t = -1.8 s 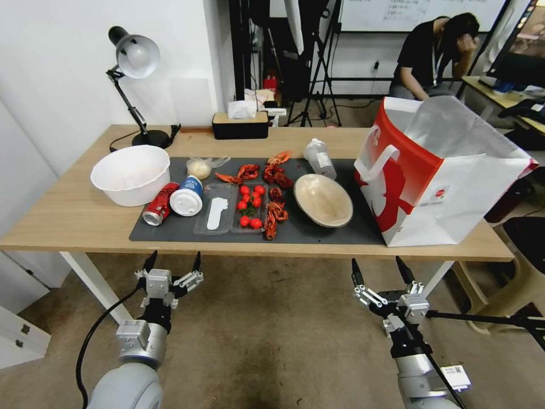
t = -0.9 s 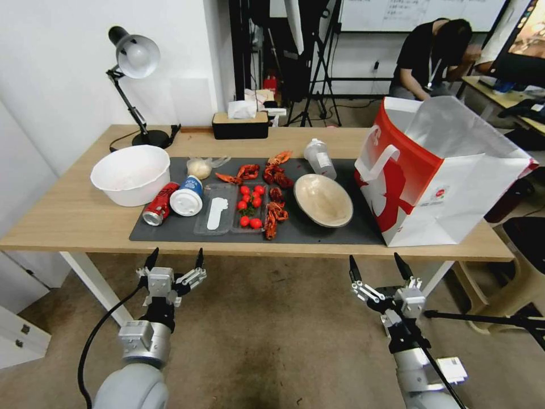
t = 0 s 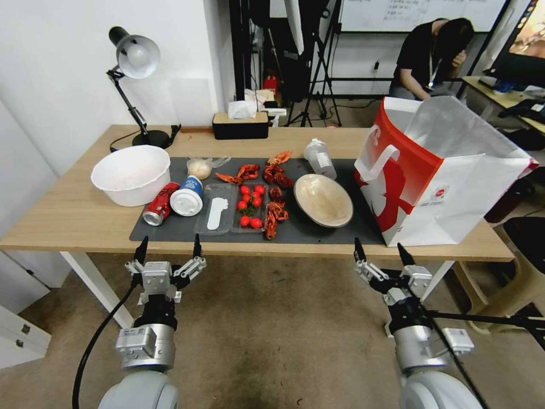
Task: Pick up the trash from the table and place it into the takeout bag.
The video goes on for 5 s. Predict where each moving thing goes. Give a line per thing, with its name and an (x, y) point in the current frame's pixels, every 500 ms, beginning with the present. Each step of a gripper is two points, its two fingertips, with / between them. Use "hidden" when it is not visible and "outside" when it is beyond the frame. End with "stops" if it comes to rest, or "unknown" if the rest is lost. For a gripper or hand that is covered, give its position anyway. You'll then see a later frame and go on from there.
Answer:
beige paper bowl: (324, 201) (324, 201) (324, 201) (324, 201) (325, 192) (330, 169) (348, 142) (421, 99) (465, 72) hidden hidden
robot's left gripper: (148, 237)/(197, 235) (147, 239)/(195, 237) (144, 242)/(193, 240) (145, 243)/(194, 241) (144, 245)/(193, 242) (144, 245)/(193, 242) (142, 248)/(191, 244) (141, 250)/(191, 246) (144, 253)/(193, 248) (141, 251)/(190, 247) (139, 251)/(189, 246)
robot's right gripper: (401, 239)/(356, 239) (360, 240)/(350, 212) (338, 233)/(332, 202) (340, 229)/(334, 197) (337, 223)/(333, 208) (346, 202)/(346, 202) (368, 150)/(367, 150) (468, 92)/(468, 92) (501, 93)/(495, 92) (502, 103)/(464, 97) (456, 112)/(411, 102)

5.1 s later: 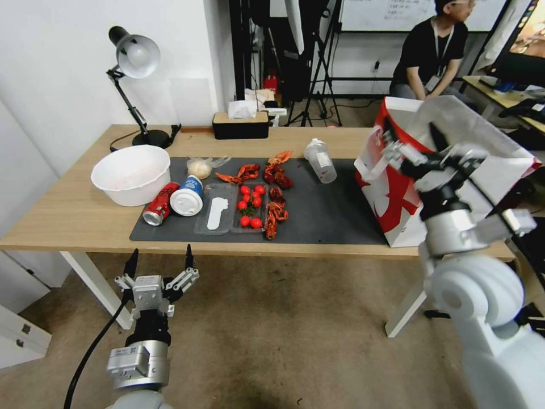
robot's left gripper: (139, 250)/(189, 246) (141, 251)/(191, 247) (143, 252)/(192, 248) (148, 255)/(196, 253) (148, 260)/(196, 257) (145, 256)/(193, 253) (141, 254)/(190, 251) (142, 256)/(191, 252) (141, 256)/(190, 252) stops
robot's right gripper: (435, 121)/(390, 115) (405, 166)/(361, 170) (402, 210)/(358, 213) (404, 250)/(360, 250) (385, 239)/(343, 238) (361, 204)/(321, 204) (348, 184)/(309, 184) (352, 174)/(314, 176) (351, 165)/(315, 169) (355, 162)/(320, 167) (348, 160)/(315, 166)

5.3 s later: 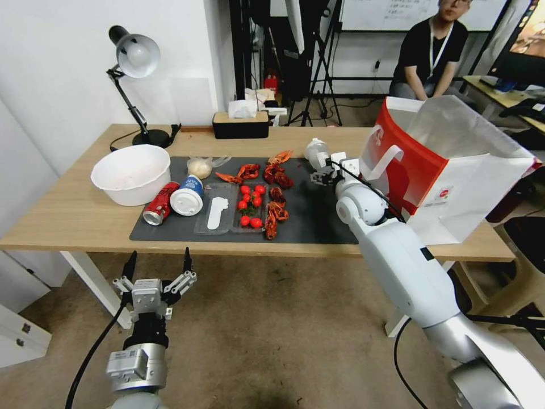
clear plastic cup: (320, 160) (320, 160) (320, 160) (320, 160) (321, 156) (329, 140) (320, 125) (359, 76) (430, 55) hidden hidden
robot's right gripper: (346, 163)/(315, 168) (342, 161)/(311, 165) (341, 163)/(311, 167) (336, 166)/(312, 169) (331, 170)/(316, 172) (342, 157)/(325, 159) (330, 136)/(312, 140) (362, 102)/(339, 107) (463, 65)/(431, 67) (482, 82)/(424, 84) (455, 87)/(400, 89)

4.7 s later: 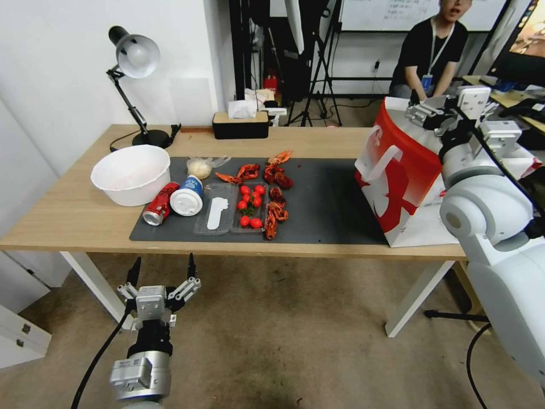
robot's left gripper: (142, 259)/(192, 255) (144, 258)/(194, 254) (145, 258)/(194, 255) (145, 260)/(194, 256) (146, 260)/(195, 256) (140, 245)/(187, 240) (141, 218)/(181, 214) (146, 200)/(185, 199) (140, 202)/(178, 201) (136, 212)/(172, 210) (141, 214)/(168, 212)
robot's right gripper: (476, 84)/(419, 86) (414, 95)/(366, 99) (396, 149)/(350, 153) (400, 206)/(356, 205) (393, 238)/(351, 237) (387, 243)/(345, 242) stops

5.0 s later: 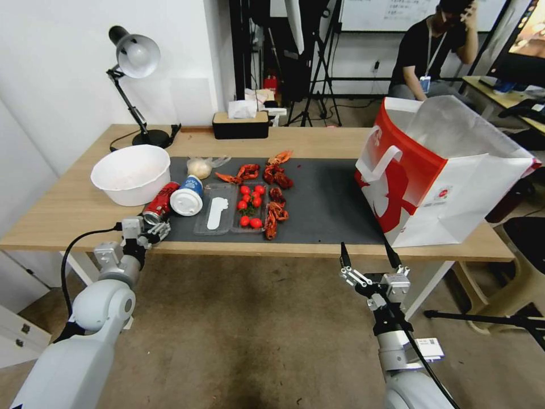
red soda can: (161, 204) (158, 204) (145, 179) (180, 136) (231, 94) (306, 92) (386, 99) (427, 110) hidden hidden hidden
robot's left gripper: (141, 214)/(168, 212) (143, 214)/(161, 212) (121, 197)/(142, 195) (164, 146)/(184, 146) (210, 108)/(229, 111) (306, 105)/(325, 113) (363, 103)/(382, 114) (398, 98)/(414, 117) (406, 101)/(422, 128) (375, 97)/(404, 132) (298, 109)/(332, 133)

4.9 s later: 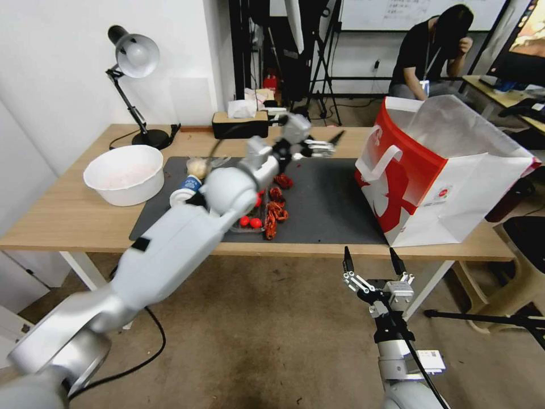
blue paper cup with white lid: (188, 196) (188, 196) (188, 196) (188, 196) (188, 196) (188, 196) (188, 196) (188, 196) (190, 187) (221, 152) (283, 121)
robot's left gripper: (314, 106)/(347, 131) (238, 137)/(275, 154) (213, 161)/(253, 171) (167, 211)/(209, 216) (154, 222)/(195, 223) (175, 199)/(211, 200) (166, 198)/(202, 198) (168, 197)/(203, 197) (174, 197)/(198, 195) (211, 156)/(234, 160) (270, 125)/(292, 135)

